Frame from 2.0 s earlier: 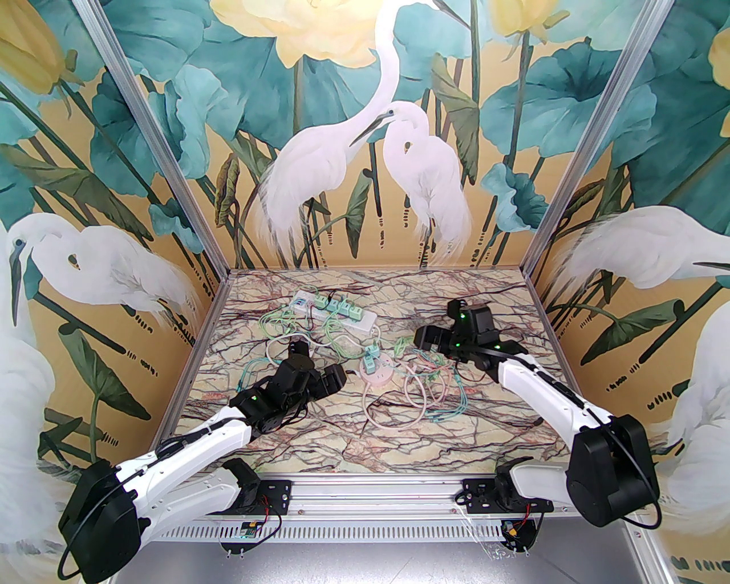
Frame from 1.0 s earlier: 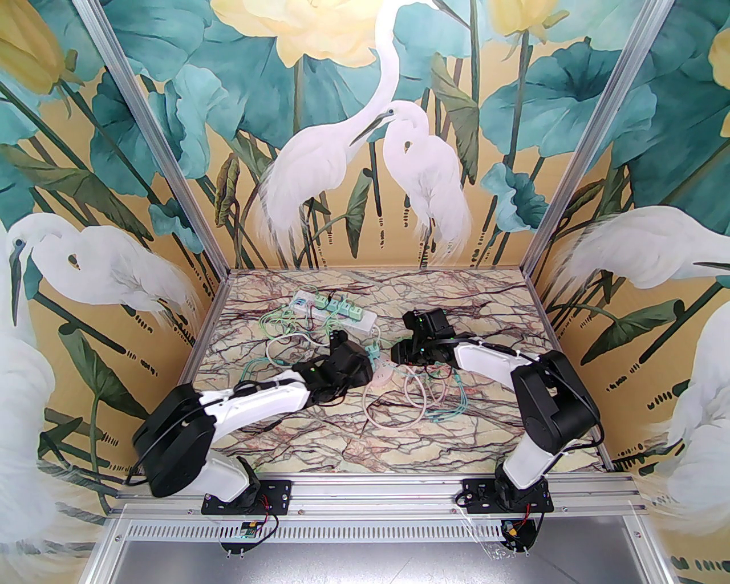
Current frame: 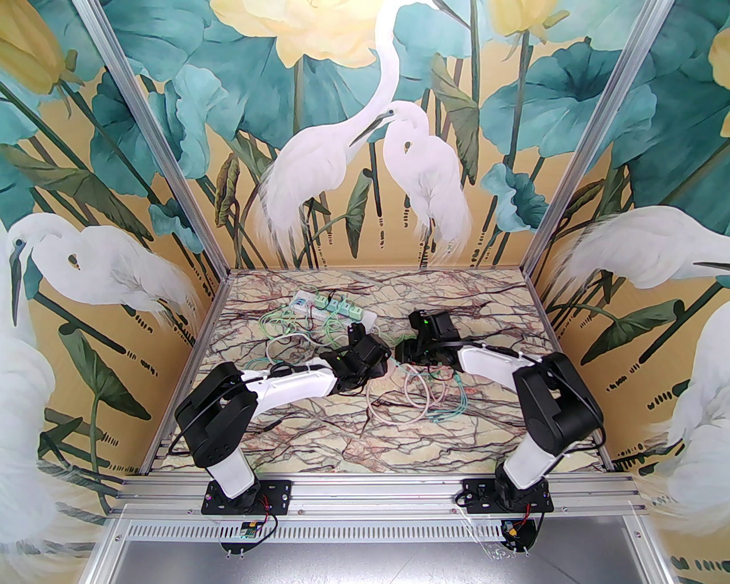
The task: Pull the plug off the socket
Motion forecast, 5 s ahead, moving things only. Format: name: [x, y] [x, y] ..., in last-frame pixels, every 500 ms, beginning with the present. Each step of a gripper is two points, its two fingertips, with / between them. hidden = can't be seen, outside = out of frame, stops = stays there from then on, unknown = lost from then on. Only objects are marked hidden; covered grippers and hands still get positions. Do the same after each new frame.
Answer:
round pink socket: [380, 367] [381, 367] [373, 371] [368, 373] [368, 373] [368, 373] [366, 371] [364, 371] [362, 371] stops
coiled pink cord: [400, 393] [400, 393] [393, 397] [389, 399] [389, 400] [389, 400] [387, 400] [386, 400] stops
left gripper: [380, 358]/[378, 373] [381, 360]/[379, 373] [375, 365]/[373, 378] [372, 367]/[370, 381] [372, 367]/[370, 381] [372, 367]/[369, 381] [370, 366]/[367, 379] [365, 363]/[364, 378] [368, 364]/[363, 378] [367, 363]/[362, 378] [357, 362]/[356, 376]
right gripper: [398, 347]/[397, 362] [401, 343]/[400, 357] [389, 346]/[390, 361] [380, 349]/[382, 364] [377, 351]/[379, 365] [376, 352]/[378, 366] [374, 352]/[376, 366] [373, 352]/[375, 365] [370, 351]/[373, 365] [369, 350]/[371, 364] [365, 348]/[367, 363]

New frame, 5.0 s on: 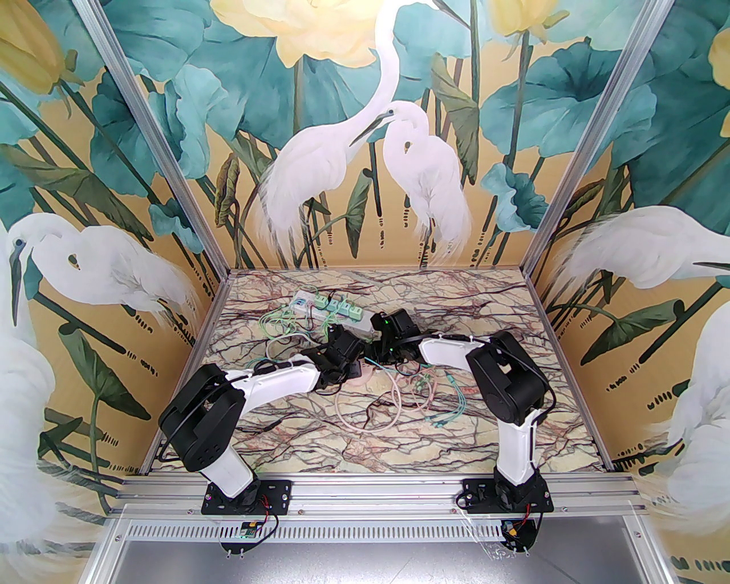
left gripper: [357, 362]/[356, 376] [365, 363]/[360, 376] [361, 363]/[358, 376] [357, 363]/[355, 376] [362, 364]/[358, 377] [357, 363]/[355, 377] [358, 359]/[357, 373] [364, 356]/[364, 371] [375, 362]/[372, 376] [398, 354]/[394, 367] [423, 343]/[418, 357]
right gripper: [365, 348]/[367, 363] [365, 348]/[367, 363] [364, 348]/[367, 363] [364, 349]/[366, 363] [364, 349]/[366, 363] [364, 349]/[366, 363] [364, 349]/[366, 363] [366, 352]/[369, 365] [388, 352]/[389, 367] [420, 345]/[417, 360] [447, 338]/[441, 352]

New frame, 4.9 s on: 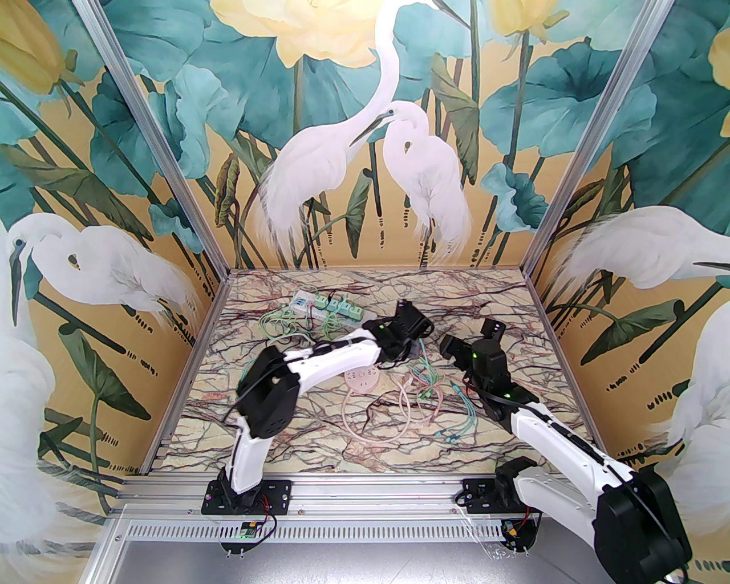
round pink socket: [362, 378] [362, 378] [362, 378] [362, 378] [362, 378] [364, 376] [368, 371] [373, 366] stops
coiled pink cord: [389, 407] [389, 407] [389, 407] [389, 407] [389, 408] [392, 406] [401, 402] [410, 397] [416, 394] [418, 392] [419, 389]
left gripper: [419, 343]/[414, 357] [432, 345]/[426, 359] [428, 345]/[422, 361] [404, 342]/[399, 361] [360, 348]/[358, 366] [335, 353]/[335, 371] [341, 356]/[340, 374] [347, 360]/[346, 377] [356, 359]/[354, 376] [369, 352]/[365, 369] [374, 352]/[369, 369]
right gripper: [447, 338]/[441, 352] [447, 338]/[441, 352] [444, 339]/[439, 353] [423, 351]/[420, 366] [380, 379]/[382, 395] [360, 395]/[365, 410] [376, 392]/[381, 405] [392, 388]/[396, 401] [399, 380]/[402, 392] [394, 364]/[395, 378] [390, 354]/[390, 368]

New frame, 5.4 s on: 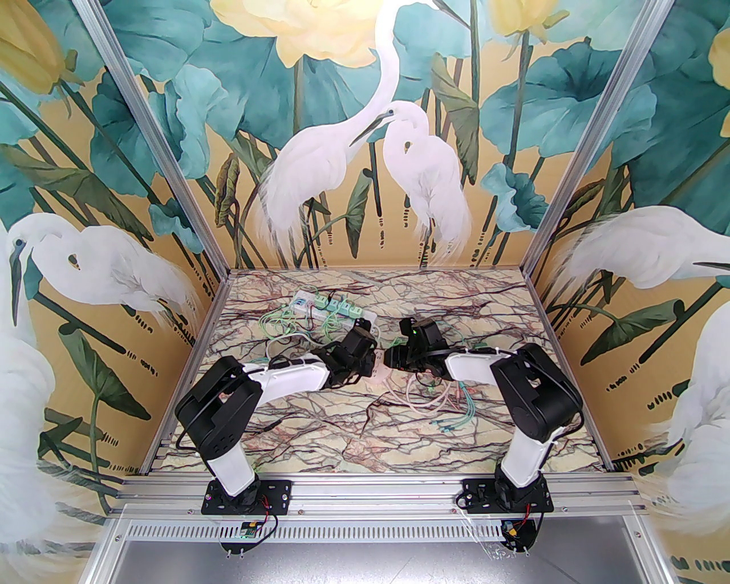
round pink socket: [374, 366] [374, 367] [372, 369] [368, 371] [367, 372] [366, 373] stops
right gripper: [387, 352]/[387, 366] [383, 351]/[383, 365] [381, 351]/[381, 365] [376, 351]/[376, 365] [375, 351]/[375, 365] [373, 351]/[374, 365] stops

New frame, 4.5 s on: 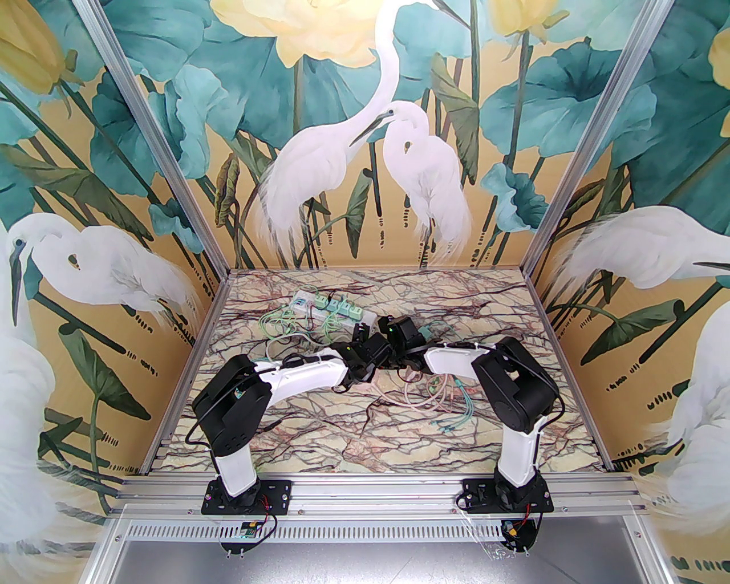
left gripper: [371, 364]/[366, 378] [362, 362]/[359, 375] [368, 362]/[364, 375] [369, 361]/[365, 375] [367, 360]/[365, 374] [381, 357]/[378, 371] [395, 354]/[390, 367] [408, 350]/[403, 364] [413, 349]/[407, 368] [363, 339]/[363, 358] [339, 355]/[341, 374]
right gripper: [370, 351]/[371, 365] [368, 351]/[370, 365] [368, 351]/[370, 365] [368, 351]/[370, 365] [368, 351]/[370, 365] [391, 348]/[390, 362] [413, 344]/[411, 360] [436, 340]/[431, 357] [428, 343]/[424, 360] [399, 337]/[398, 354] [386, 303]/[386, 318]

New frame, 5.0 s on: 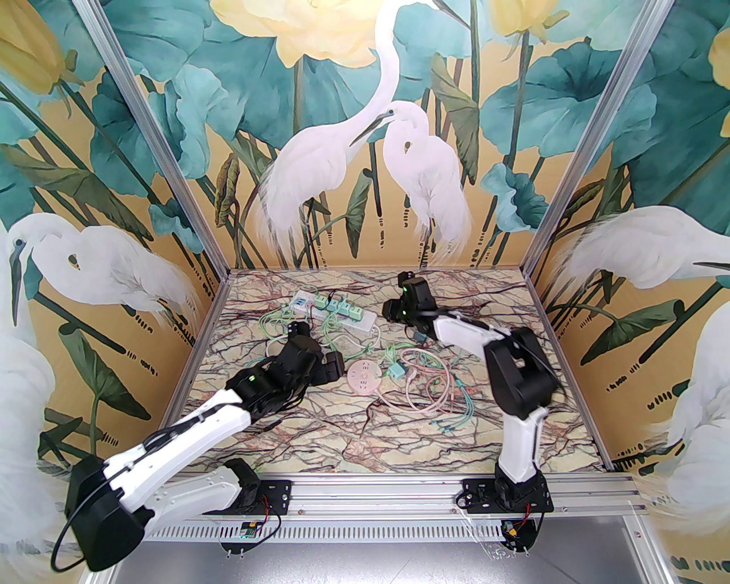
white power strip with green plugs: [334, 311] [333, 311] [336, 310] [335, 313] [335, 313] [335, 313] [335, 313] [335, 313] [335, 313] [335, 327] [334, 343]
left gripper: [339, 355]/[341, 374] [334, 364]/[335, 383] [334, 364]/[335, 383] [332, 360]/[333, 380] [336, 343]/[336, 362] [345, 327]/[345, 345] [344, 321]/[344, 338] [344, 315]/[344, 332] [342, 316]/[340, 331] [339, 334]/[338, 349] [338, 352]/[335, 368]
right gripper: [386, 303]/[386, 318] [378, 302]/[375, 316] [362, 318]/[361, 331] [350, 336]/[349, 350] [372, 334]/[372, 350] [391, 347]/[391, 363] [392, 341]/[392, 358] [392, 341]/[392, 358] [392, 341]/[392, 358] [384, 340]/[384, 356] [364, 339]/[364, 355]

